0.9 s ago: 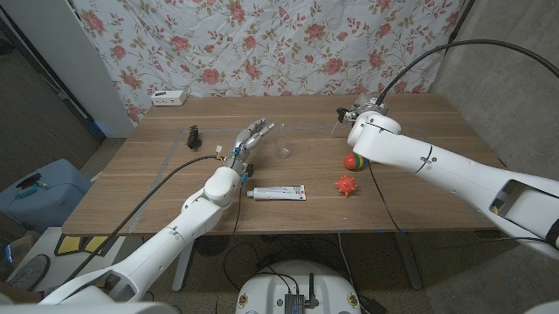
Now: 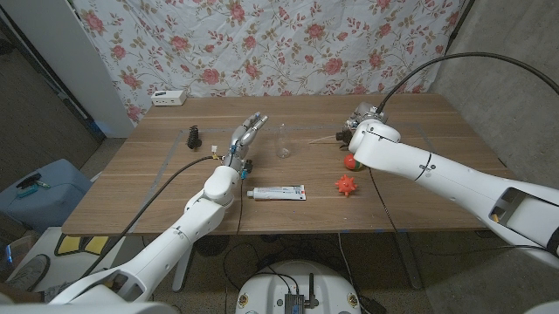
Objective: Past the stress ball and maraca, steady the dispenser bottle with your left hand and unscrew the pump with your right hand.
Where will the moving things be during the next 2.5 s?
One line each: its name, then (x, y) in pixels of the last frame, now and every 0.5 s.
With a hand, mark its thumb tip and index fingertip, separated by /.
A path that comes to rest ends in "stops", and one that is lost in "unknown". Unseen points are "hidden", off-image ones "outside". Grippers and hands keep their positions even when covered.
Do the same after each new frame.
right robot hand: (346, 131)/(347, 124) (341, 129)/(347, 122) (336, 128)/(347, 121) (330, 124)/(347, 118) (331, 118)/(347, 116) (335, 113)/(348, 114)

